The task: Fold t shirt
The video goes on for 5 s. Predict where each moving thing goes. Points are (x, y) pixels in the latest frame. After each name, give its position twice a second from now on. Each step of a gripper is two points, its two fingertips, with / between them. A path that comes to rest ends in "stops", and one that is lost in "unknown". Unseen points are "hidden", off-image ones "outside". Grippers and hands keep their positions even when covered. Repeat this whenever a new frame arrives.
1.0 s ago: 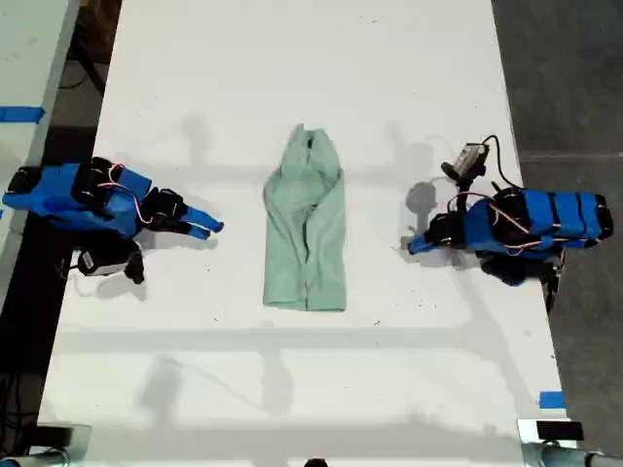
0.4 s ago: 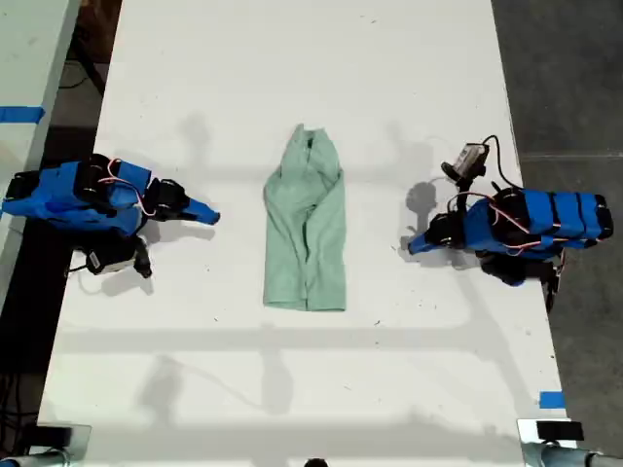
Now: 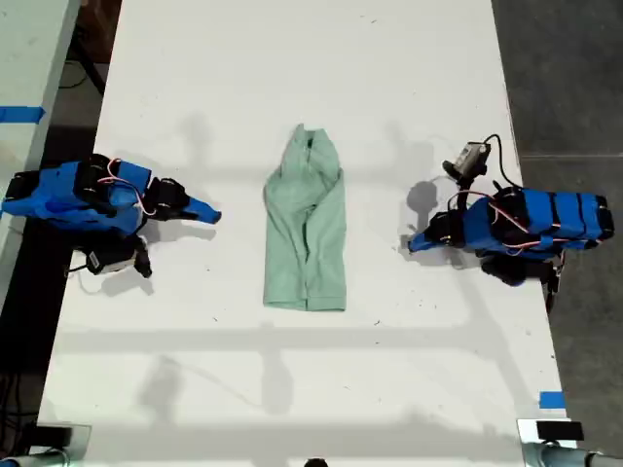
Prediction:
green t-shirt: (306, 226) (306, 226) (306, 226) (305, 226) (305, 215) (308, 190) (309, 184) stops
robot's left gripper: (221, 223)/(221, 223) (253, 264)/(263, 265) (279, 294)/(290, 297) (286, 296)/(286, 296) (289, 261)/(290, 261) (275, 137)/(288, 134) (253, 101)/(254, 101) (186, 184)/(186, 184) (214, 232)/(214, 231) (211, 239)/(211, 239) (209, 247)/(214, 245)
robot's right gripper: (412, 249)/(413, 249) (369, 262)/(382, 262) (333, 291)/(347, 288) (330, 292)/(331, 292) (311, 247)/(312, 247) (340, 146)/(349, 149) (384, 131)/(388, 132) (416, 216)/(416, 216) (421, 248)/(421, 248) (415, 247)/(415, 247) (415, 247)/(416, 247)

